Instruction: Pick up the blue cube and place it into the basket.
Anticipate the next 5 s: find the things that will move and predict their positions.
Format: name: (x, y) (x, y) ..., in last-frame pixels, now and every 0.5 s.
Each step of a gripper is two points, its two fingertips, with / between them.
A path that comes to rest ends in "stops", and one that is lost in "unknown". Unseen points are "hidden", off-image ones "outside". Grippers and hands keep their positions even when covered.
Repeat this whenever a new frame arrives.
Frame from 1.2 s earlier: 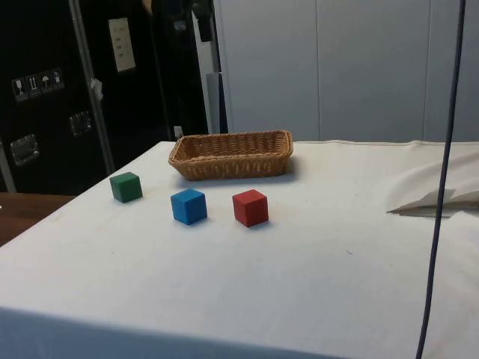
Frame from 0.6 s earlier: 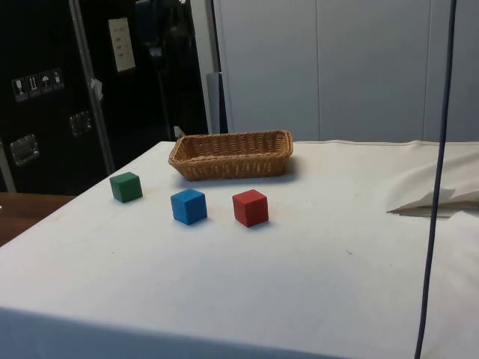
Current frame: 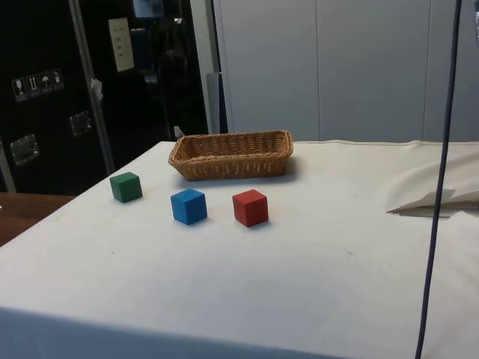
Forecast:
blue cube: (189, 206) (189, 206) (189, 206) (189, 206) (189, 206) (189, 206) (189, 206) (187, 195) (186, 182) (184, 157) (191, 138)
robot gripper: (153, 95)/(180, 82) (156, 121)/(182, 106) (164, 147)/(190, 130) (171, 170)/(197, 151) (173, 190)/(200, 170) (174, 208)/(201, 187) (174, 209)/(201, 191) (174, 198)/(196, 181) (174, 186)/(192, 170) (174, 161)/(192, 146) (181, 142)/(199, 128)

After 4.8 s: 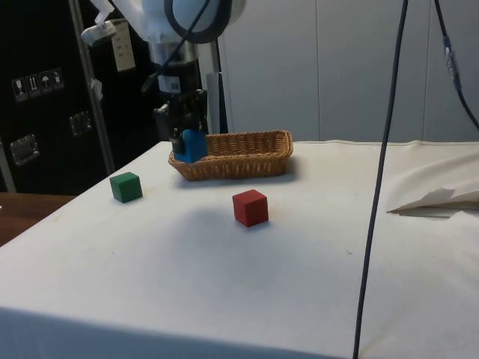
blue cube: (189, 146) (195, 127) (203, 120) (211, 117) (221, 117) (226, 126) (229, 141) (230, 146) stops
robot gripper: (179, 150)/(197, 135) (184, 131)/(201, 117) (193, 123)/(210, 111) (203, 119)/(218, 108) (213, 120)/(227, 109) (219, 128)/(231, 118) (222, 143)/(234, 132) (222, 148)/(234, 138) (218, 148)/(235, 132) (214, 138)/(232, 123) (210, 121)/(228, 107)

